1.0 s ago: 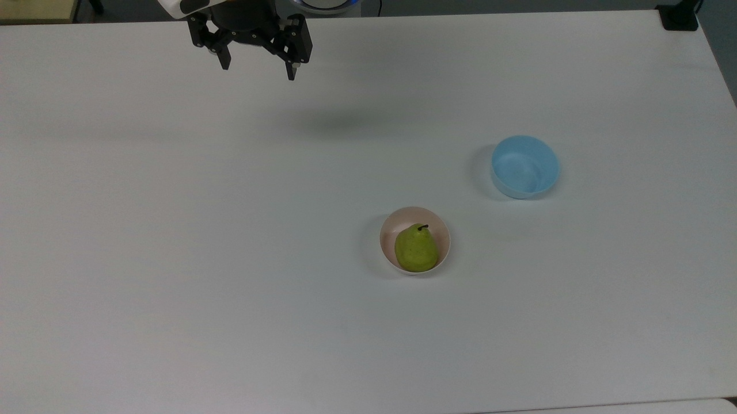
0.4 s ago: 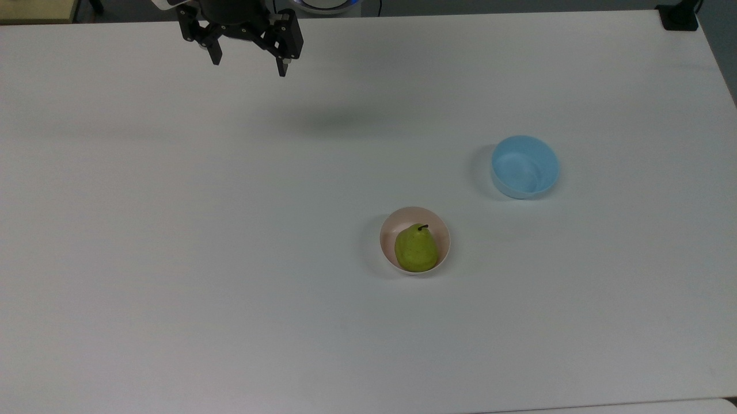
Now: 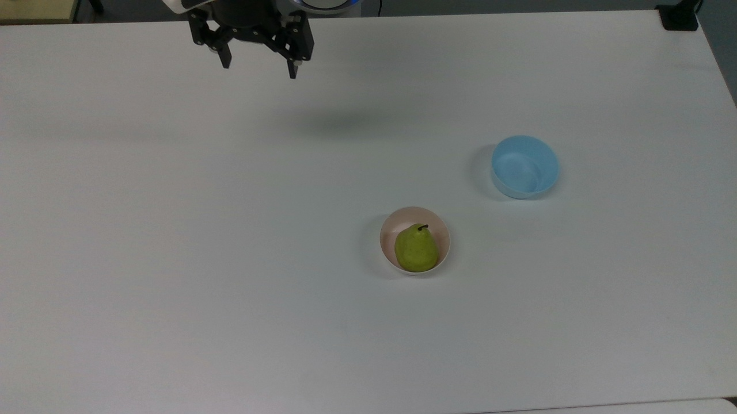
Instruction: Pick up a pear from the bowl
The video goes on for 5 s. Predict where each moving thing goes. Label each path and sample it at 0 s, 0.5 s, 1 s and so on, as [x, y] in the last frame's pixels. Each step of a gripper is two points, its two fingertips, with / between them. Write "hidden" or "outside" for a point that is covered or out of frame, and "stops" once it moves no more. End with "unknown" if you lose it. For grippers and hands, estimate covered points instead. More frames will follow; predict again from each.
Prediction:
green pear: [417, 248] [417, 248] [417, 248] [416, 249] [410, 250] [411, 251] [404, 233] [305, 196] [275, 183] [268, 192] [267, 186]
gripper: [230, 64]/[291, 74] [312, 146]/[373, 148] [384, 216]/[440, 215] [389, 234]/[440, 233] [391, 240]/[426, 239] [393, 242]/[427, 242] [391, 222]/[429, 222] [269, 179]/[308, 180] [255, 172]/[290, 172] [248, 179]/[281, 179] [232, 174]/[284, 175]

